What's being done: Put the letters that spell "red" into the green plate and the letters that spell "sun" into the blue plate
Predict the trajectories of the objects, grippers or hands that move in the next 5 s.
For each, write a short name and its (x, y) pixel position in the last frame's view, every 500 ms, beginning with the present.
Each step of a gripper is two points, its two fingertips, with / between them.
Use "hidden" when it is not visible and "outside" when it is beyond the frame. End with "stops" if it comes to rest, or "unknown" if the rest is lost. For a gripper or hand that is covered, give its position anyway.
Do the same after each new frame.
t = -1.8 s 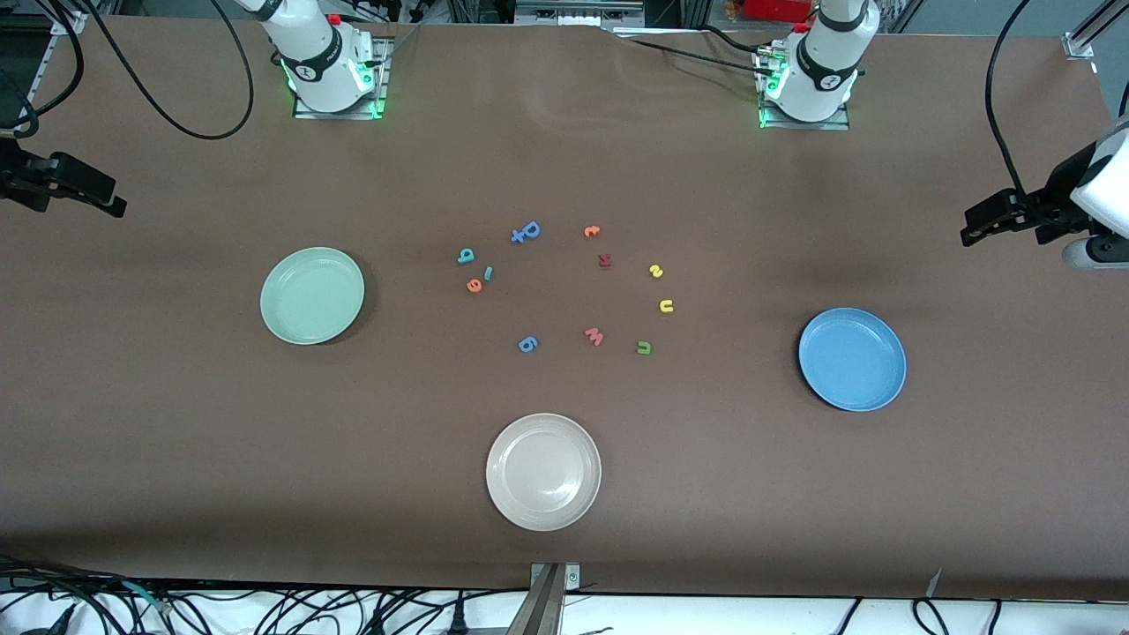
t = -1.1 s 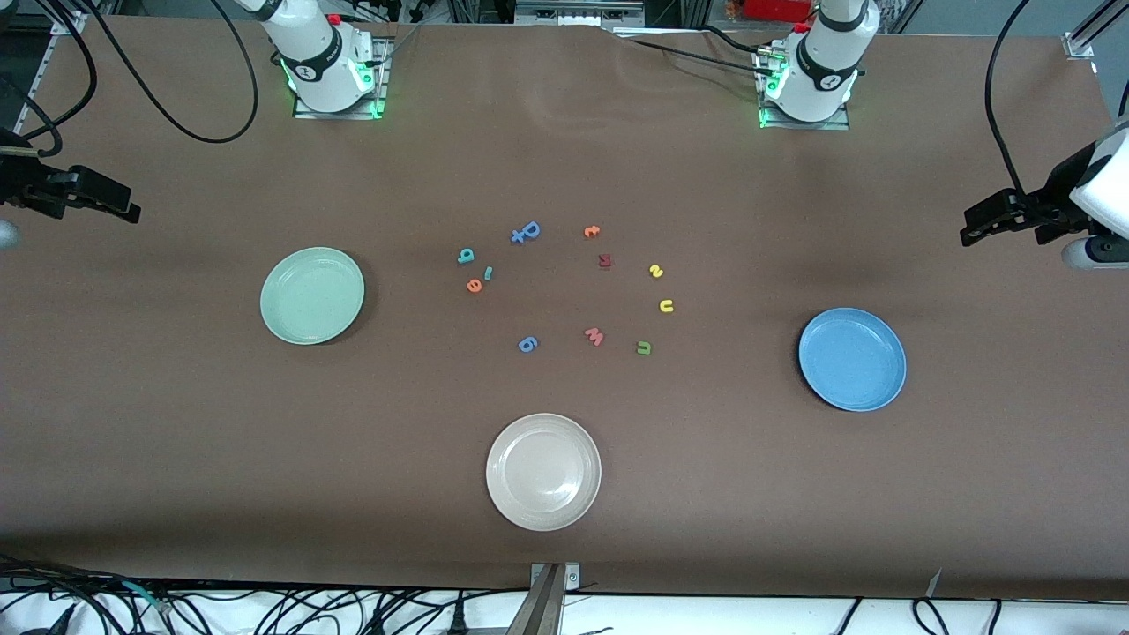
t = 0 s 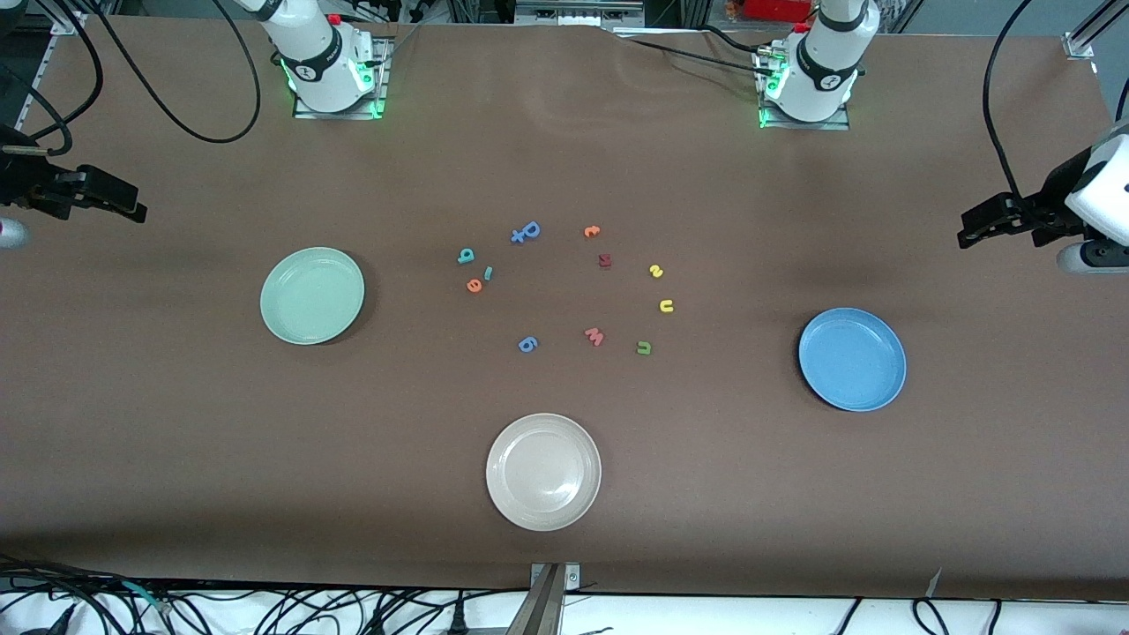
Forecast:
robot's right gripper: (72, 213)/(142, 216) (72, 213)/(142, 216) (74, 213)/(143, 216) (75, 213)/(144, 216) (74, 212)/(144, 215) (77, 206)/(146, 209) (77, 206)/(146, 209) (80, 201)/(149, 204) (90, 210)/(157, 212) (219, 248)/(281, 251) (362, 259)/(414, 274)

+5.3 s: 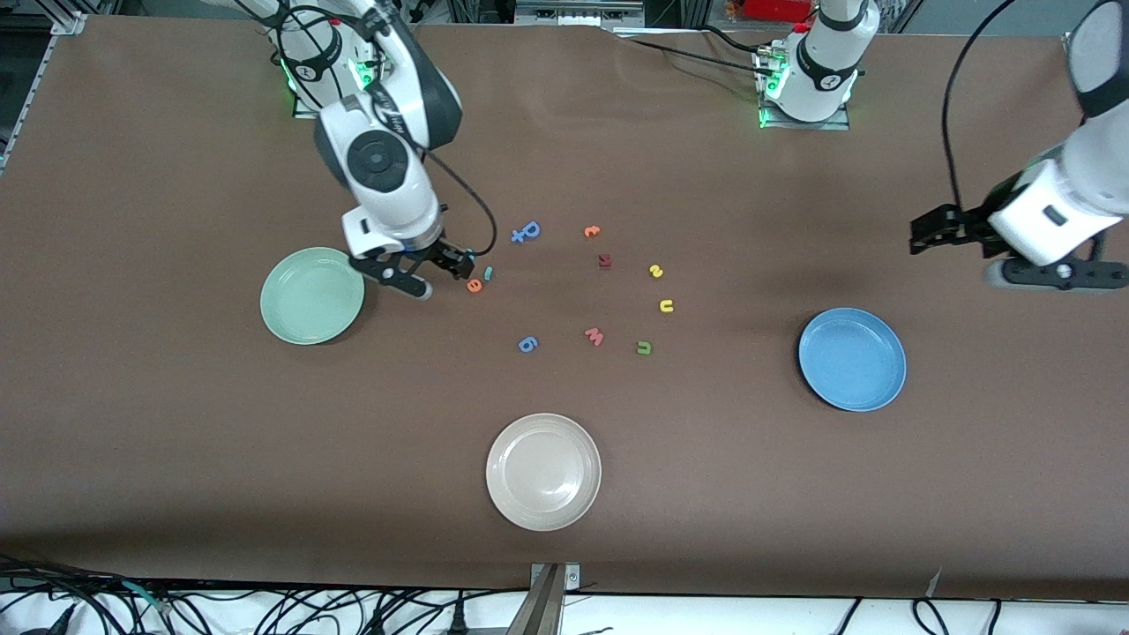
teal letter r: (489, 272) (489, 272) hidden hidden hidden hidden hidden (333, 277) stops
robot's left gripper: (913, 247)/(980, 251) (810, 256)/(871, 265) (740, 292)/(796, 298) (679, 311)/(730, 312) (657, 313)/(702, 312) (644, 295)/(687, 294) (646, 295)/(690, 296) (645, 299)/(687, 301) (650, 302)/(678, 302) (656, 304)/(670, 305) (659, 308)/(672, 308)
robot's right gripper: (414, 255)/(457, 275) (463, 265)/(495, 278) (482, 269)/(503, 278) (486, 272)/(498, 277) (489, 275)/(493, 276) (408, 264)/(412, 266) (332, 259)/(337, 261) (306, 260)/(328, 266) (336, 260)/(382, 271) (431, 267)/(472, 283) (442, 280)/(479, 295)

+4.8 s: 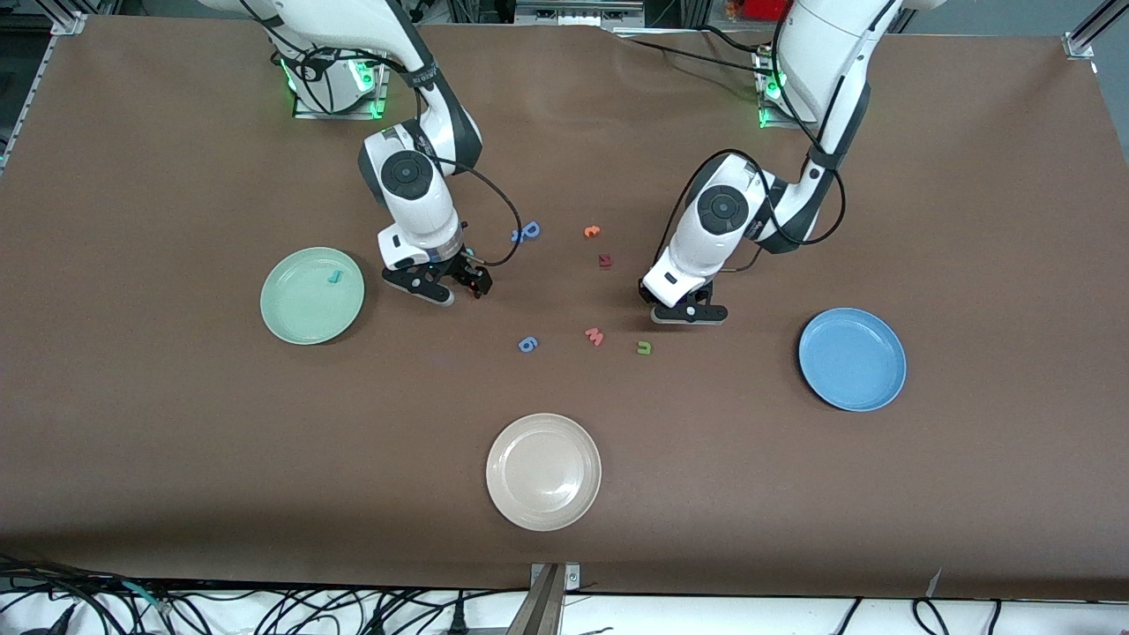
orange letter e: hidden (474, 284) (473, 285) hidden hidden hidden hidden (302, 275) stops
robot's left gripper: (657, 305)/(669, 306) (681, 319)/(696, 319) (794, 346)/(809, 348) (847, 337)/(861, 340) (838, 334)/(881, 344) (759, 323)/(807, 325) (669, 301)/(712, 292) (646, 285)/(688, 271) (638, 281)/(678, 267) (634, 275)/(672, 262) (642, 275)/(662, 268)
robot's right gripper: (439, 280)/(477, 295) (451, 277)/(487, 292) (470, 285)/(482, 290) (439, 285)/(452, 290) (336, 281)/(351, 285) (286, 286)/(302, 287) (282, 277)/(330, 283) (389, 255)/(423, 275) (448, 248)/(472, 276) (458, 241)/(478, 267) (461, 247)/(475, 265)

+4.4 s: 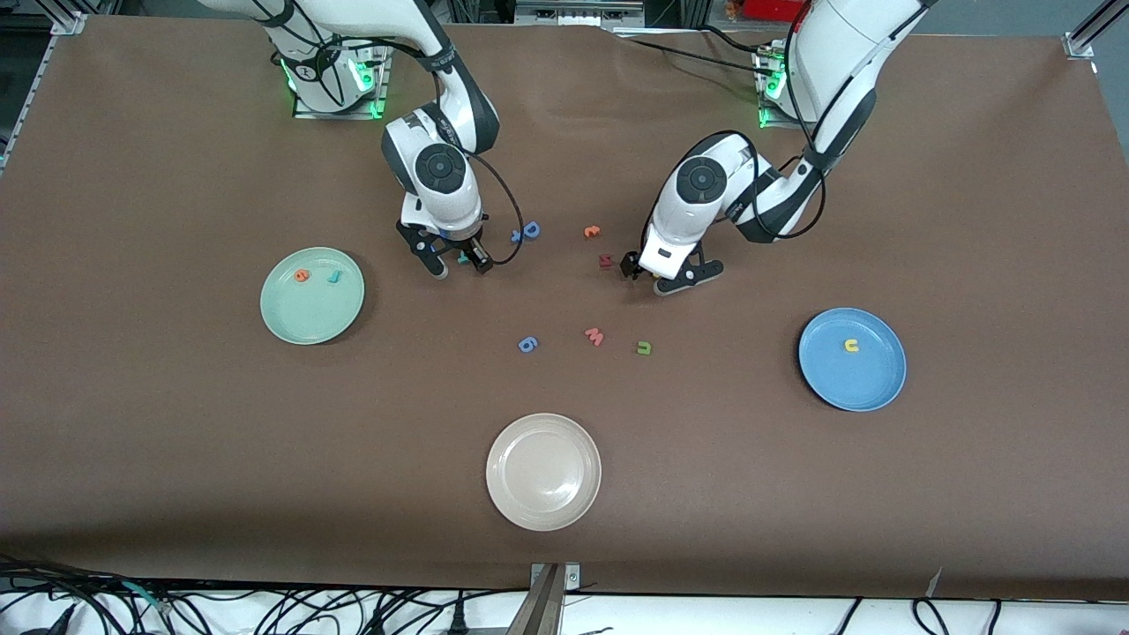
teal letter d: (466, 256) hidden hidden hidden hidden hidden (333, 326) stops
robot's left gripper: (633, 274)/(672, 262) (641, 275)/(664, 267) (646, 274)/(657, 270) (669, 294)/(679, 290) (782, 330)/(795, 328) (831, 343)/(852, 344) (762, 353)/(810, 351) (663, 337)/(709, 337) (631, 341)/(676, 344) (631, 343)/(670, 347) (642, 348)/(656, 349)
robot's right gripper: (458, 241)/(478, 267) (461, 246)/(475, 266) (462, 253)/(470, 263) (408, 252)/(417, 262) (333, 268)/(345, 277) (302, 290)/(315, 299) (285, 278)/(326, 303) (243, 266)/(299, 288) (191, 216)/(254, 228) (151, 204)/(218, 210) (125, 202)/(187, 211)

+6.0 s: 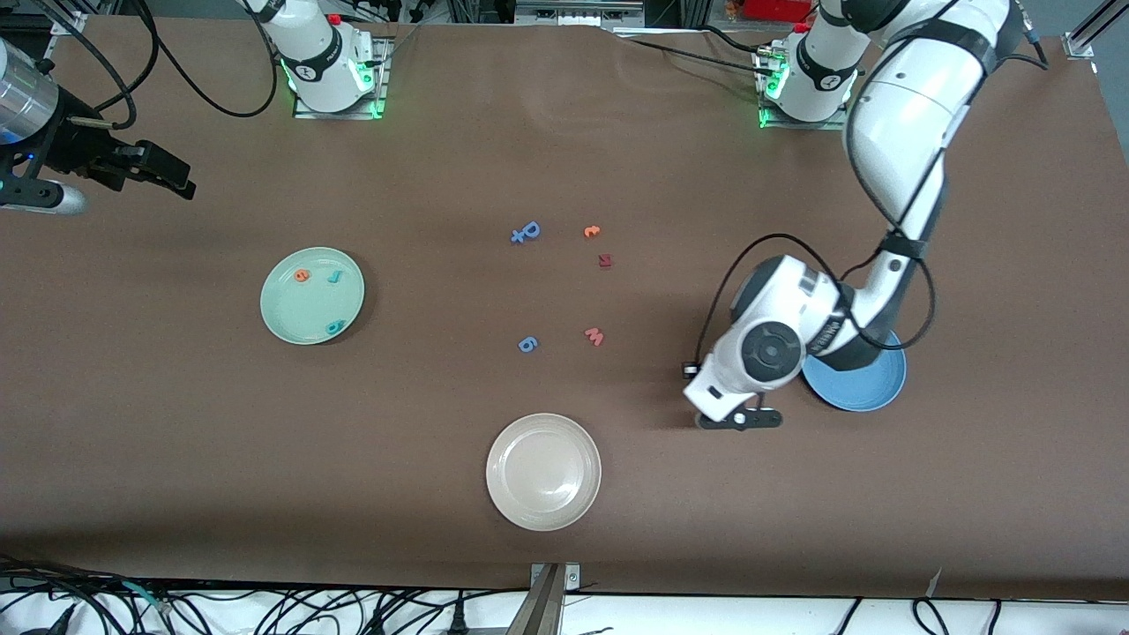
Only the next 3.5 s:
robot's left gripper: (705, 372)/(719, 371) (798, 352)/(813, 354) (848, 342)/(865, 345) (861, 344)/(910, 350) (933, 327)/(988, 337) (956, 295)/(1017, 301) (969, 237)/(1041, 244) (975, 229)/(1050, 235)

